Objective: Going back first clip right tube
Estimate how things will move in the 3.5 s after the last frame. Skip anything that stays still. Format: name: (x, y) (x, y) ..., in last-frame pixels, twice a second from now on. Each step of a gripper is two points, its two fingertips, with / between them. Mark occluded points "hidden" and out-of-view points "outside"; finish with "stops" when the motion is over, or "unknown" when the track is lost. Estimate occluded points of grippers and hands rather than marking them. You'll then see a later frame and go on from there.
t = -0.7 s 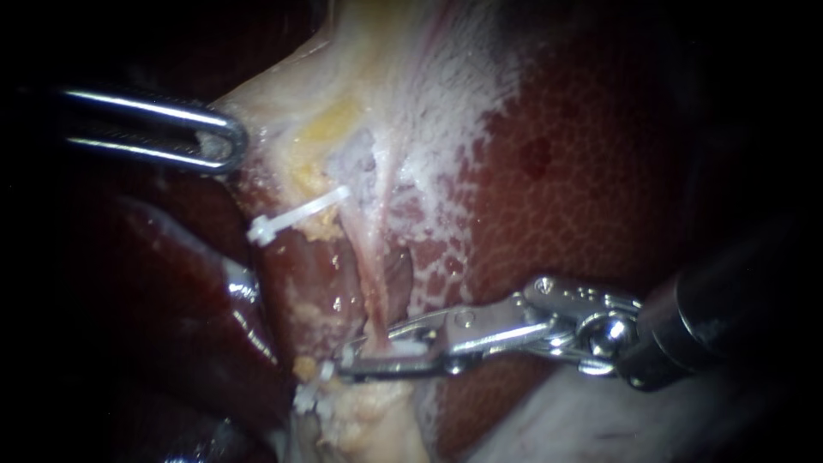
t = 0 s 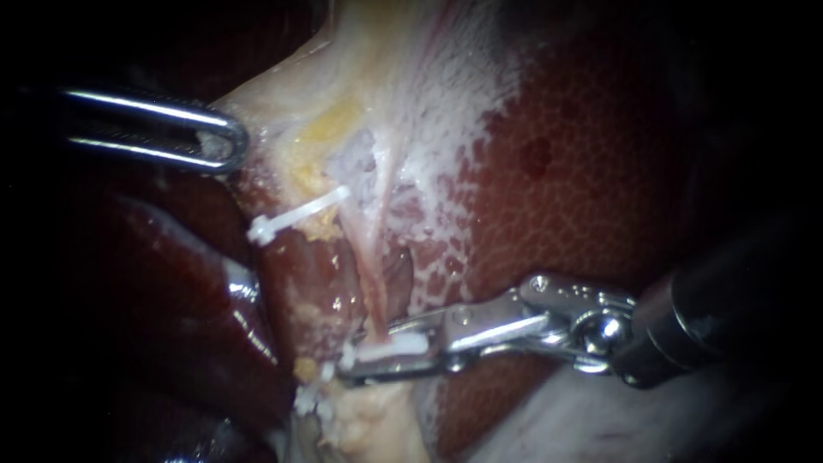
white surgical clip: (386, 349) (385, 347) (384, 346) (383, 345) (384, 344) (400, 342) (406, 342) (409, 341)
gallbladder with tube: (345, 113) (343, 112) (342, 111) (341, 111) (342, 111) (361, 117) (370, 121) (377, 123)
left gripper: (247, 141)/(242, 154) (244, 141)/(239, 153) (241, 140)/(236, 152) (239, 139)/(234, 152) (241, 139)/(236, 152) (282, 169)/(277, 181) (304, 182)/(299, 194) (319, 190)/(314, 202)
right gripper: (354, 345)/(343, 376) (376, 322)/(374, 373) (398, 300)/(404, 370) (431, 270)/(444, 358) (482, 229)/(497, 321) (502, 225)/(517, 318) (506, 226)/(522, 320) (509, 226)/(525, 320)

